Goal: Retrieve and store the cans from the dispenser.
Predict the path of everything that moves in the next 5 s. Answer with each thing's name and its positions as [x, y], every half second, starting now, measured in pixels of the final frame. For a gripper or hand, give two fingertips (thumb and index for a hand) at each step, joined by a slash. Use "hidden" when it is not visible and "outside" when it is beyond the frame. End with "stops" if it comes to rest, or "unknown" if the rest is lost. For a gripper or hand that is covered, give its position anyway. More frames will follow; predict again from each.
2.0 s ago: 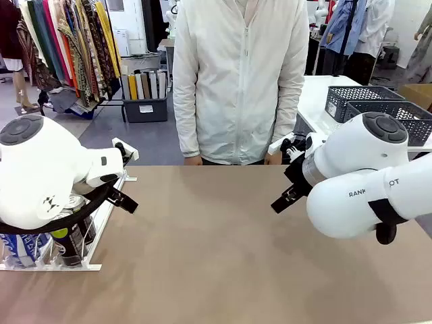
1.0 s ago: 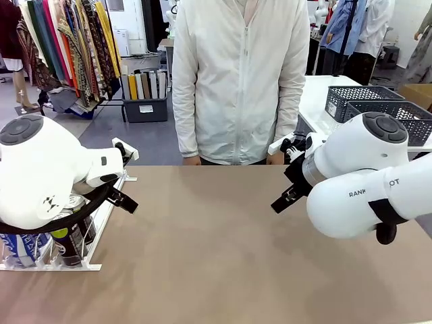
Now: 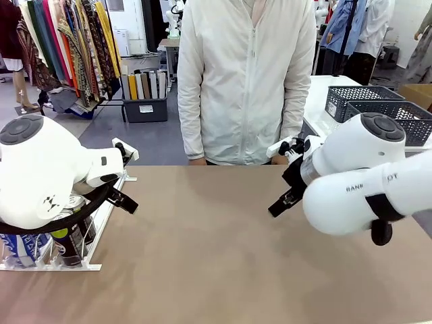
dark gray plastic basket: [390, 124] [390, 124] [390, 124] [390, 124] [390, 124] [387, 117] [375, 160] [340, 198] [344, 206] stops
hand on the left: [205, 173]/[200, 180] [220, 173]/[215, 180] [264, 169]/[261, 176] [351, 130]/[351, 138] [378, 122]/[388, 128] [365, 112]/[378, 117] [319, 132]/[326, 144] [292, 157]/[288, 174] [297, 162]/[291, 180] [249, 160]/[245, 171] [190, 168]/[185, 175]
hand on the right: [273, 164]/[276, 172] [278, 163]/[283, 169] [301, 153]/[298, 161] [344, 103]/[343, 111] [351, 99]/[356, 106] [345, 96]/[346, 102] [350, 124]/[358, 124] [337, 156]/[353, 155] [349, 165]/[356, 163] [300, 162]/[305, 165] [266, 162]/[270, 168]
robot's left gripper: [134, 211]/[112, 197] [156, 205]/[135, 206] [25, 125]/[22, 155] outside outside outside [42, 155]/[9, 171] [46, 189]/[4, 188] [56, 193]/[17, 193] [71, 216]/[34, 217] [81, 226]/[46, 227]
robot's right gripper: [298, 198]/[276, 213] [290, 206]/[273, 197] [398, 173]/[408, 140] outside outside stops

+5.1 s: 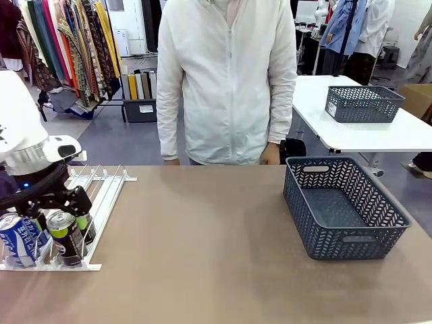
black and lime Pepsi can: [65, 238] [65, 238] [65, 238] [52, 219] [32, 188] [21, 173] [55, 176] [183, 192] [226, 215] [222, 219] [221, 220]
black and lime Pepsi can: [78, 219] [78, 219] [78, 219] [74, 226] [68, 236] stops
hand on the left: [178, 171]/[173, 178] [186, 176]/[182, 182] [184, 175]/[179, 182] [191, 175]/[186, 182] [196, 175]/[191, 182] [211, 174]/[207, 181] [217, 173]/[212, 179] [218, 171]/[214, 178] [215, 171]/[210, 178] [209, 170]/[204, 176] [207, 168]/[202, 175]
hand on the right: [263, 163]/[267, 169] [260, 167]/[264, 174] [266, 165]/[270, 172] [268, 163]/[272, 170] [270, 163]/[275, 170] [285, 162]/[289, 170] [295, 161]/[299, 169] stops
robot's left gripper: [82, 227]/[47, 228] [83, 228]/[48, 229] [76, 230]/[53, 230] [75, 226]/[51, 226] [36, 172]/[7, 173] [26, 159]/outside [43, 159]/[13, 162] [205, 182]/[179, 181] [238, 212]/[216, 209] [234, 213]/[212, 209] [235, 215]/[213, 211]

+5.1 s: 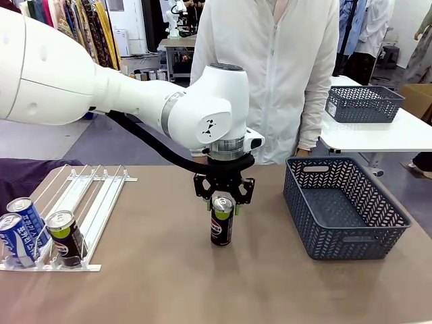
black and lime Pepsi can: [221, 221] [221, 221] [221, 221] [223, 220] [262, 203] [330, 178] [332, 184] stops
hand on the left: [207, 168]/[202, 175] [217, 160]/[212, 168] [232, 159]/[223, 172] [238, 195]/[210, 217] [273, 191]/[267, 207] [338, 161]/[346, 175] [328, 162]/[333, 169] [254, 147]/[260, 151] [195, 162]/[191, 168] [190, 168]/[185, 174] [188, 170]/[183, 176]
hand on the right: [295, 161]/[299, 169] [293, 161]/[297, 168] [291, 160]/[295, 167] [289, 157]/[293, 164] [288, 155]/[292, 162] outside outside [276, 162]/[281, 169] [266, 162]/[270, 169] stops
robot's left gripper: [236, 214]/[213, 210] [239, 187]/[204, 183] [154, 131]/[120, 144] outside outside outside outside [52, 183]/[19, 184] [56, 185]/[22, 186] [82, 205]/[46, 208] [82, 210]/[44, 213]

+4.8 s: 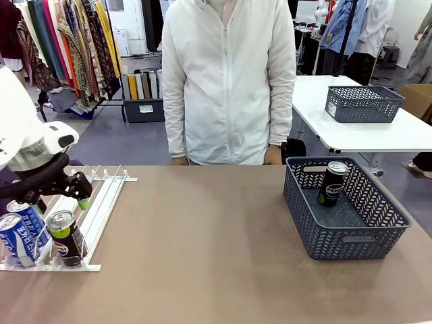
black and lime Pepsi can: [66, 238] [66, 238] [66, 238] [66, 238] [65, 239] [57, 227] [32, 190] [37, 181] [101, 187] [199, 204] [219, 221]
hand on the left: [187, 169]/[182, 176] [188, 171]/[184, 178] [199, 170]/[194, 177] [213, 170]/[209, 177] [216, 166]/[212, 173] [213, 165]/[209, 173] [205, 171]/[200, 178] [205, 171]/[200, 178] [207, 171]/[202, 178] [207, 171]/[203, 178] outside
hand on the right: [265, 162]/[270, 169] [269, 161]/[274, 168] [276, 161]/[281, 168] [287, 162]/[291, 168] [295, 163]/[299, 170] [291, 164]/[295, 171] [284, 164]/[288, 171] stops
robot's left gripper: [85, 207]/[48, 210] [85, 221]/[47, 223] [84, 227]/[48, 229] [84, 233]/[49, 235] [79, 235]/[54, 236] [76, 227]/[51, 228] [44, 180]/[15, 180] [42, 174]/[13, 175] [103, 179]/[78, 178] [222, 201]/[201, 195] [233, 224]/[214, 215]

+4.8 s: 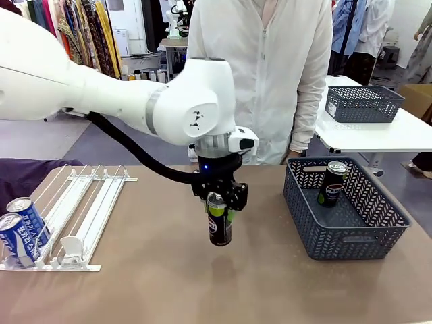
black and lime Pepsi can: [219, 219] [220, 224] [222, 225] [225, 227] [225, 227] [225, 227] [257, 191] [299, 184] [308, 182] stops
hand on the left: outside outside outside outside [223, 148]/[221, 157] [241, 196]/[211, 213] [261, 171]/[255, 189] [309, 166]/[309, 178] [281, 152]/[280, 160] [225, 155]/[221, 161] [192, 170]/[187, 177]
hand on the right: [283, 163]/[288, 171] [283, 163]/[288, 171] [282, 163]/[287, 171] [281, 163]/[286, 171] [278, 163]/[283, 170] [279, 161]/[283, 167] [281, 159]/[286, 166] outside outside [271, 163]/[275, 170] [265, 164]/[270, 171]
robot's left gripper: [230, 217]/[210, 209] [232, 226]/[213, 216] [235, 227]/[214, 217] [239, 214]/[210, 201] [195, 159]/[162, 161] [14, 140]/[5, 168] outside outside outside [1, 190]/outside [27, 204]/outside

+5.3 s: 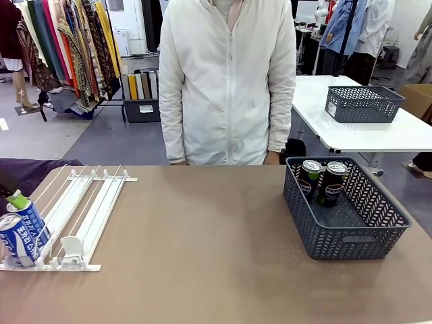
dark gray plastic basket: [345, 208] [345, 208] [345, 208] [345, 205] [370, 170] [394, 133] [392, 126] stops
black and lime Pepsi can: [332, 184] [332, 184] [332, 184] [331, 182] [349, 153] [367, 125] [368, 120] stops
black and lime Pepsi can: [308, 182] [308, 182] [308, 182] [307, 180] [335, 156] [365, 131] [372, 125] stops
blue Pocari Sweat can: [18, 240] [18, 240] [18, 240] [18, 240] [18, 241] [17, 240] [16, 237] [8, 222] [0, 205] [1, 209] [95, 189]
blue Pocari Sweat can: [29, 223] [29, 223] [29, 223] [29, 223] [29, 223] [29, 223] [31, 223] [28, 229] [20, 240] stops
hand on the left: [187, 173]/[182, 180] [206, 165]/[201, 172] [257, 157]/[253, 173] [291, 158]/[290, 181] [332, 141]/[336, 157] [373, 123]/[381, 131] [380, 119]/[390, 126] [310, 137]/[315, 147] [189, 175]/[184, 182] [176, 172]/[171, 179] [175, 175]/[171, 182]
hand on the right: [265, 165]/[269, 172] [268, 162]/[273, 168] [320, 157]/[330, 165] [346, 157]/[360, 163] [348, 134]/[361, 134] [352, 108]/[362, 105] [351, 103]/[354, 106] [317, 126]/[321, 126] [267, 163]/[272, 171] [257, 164]/[261, 171] [261, 163]/[267, 169]
robot's left gripper: [22, 206]/outside [24, 214]/outside [24, 231]/outside [25, 238]/outside [32, 235]/outside [29, 236]/[7, 237] [27, 236]/[7, 236] [9, 212]/outside outside outside [91, 186]/[70, 180]

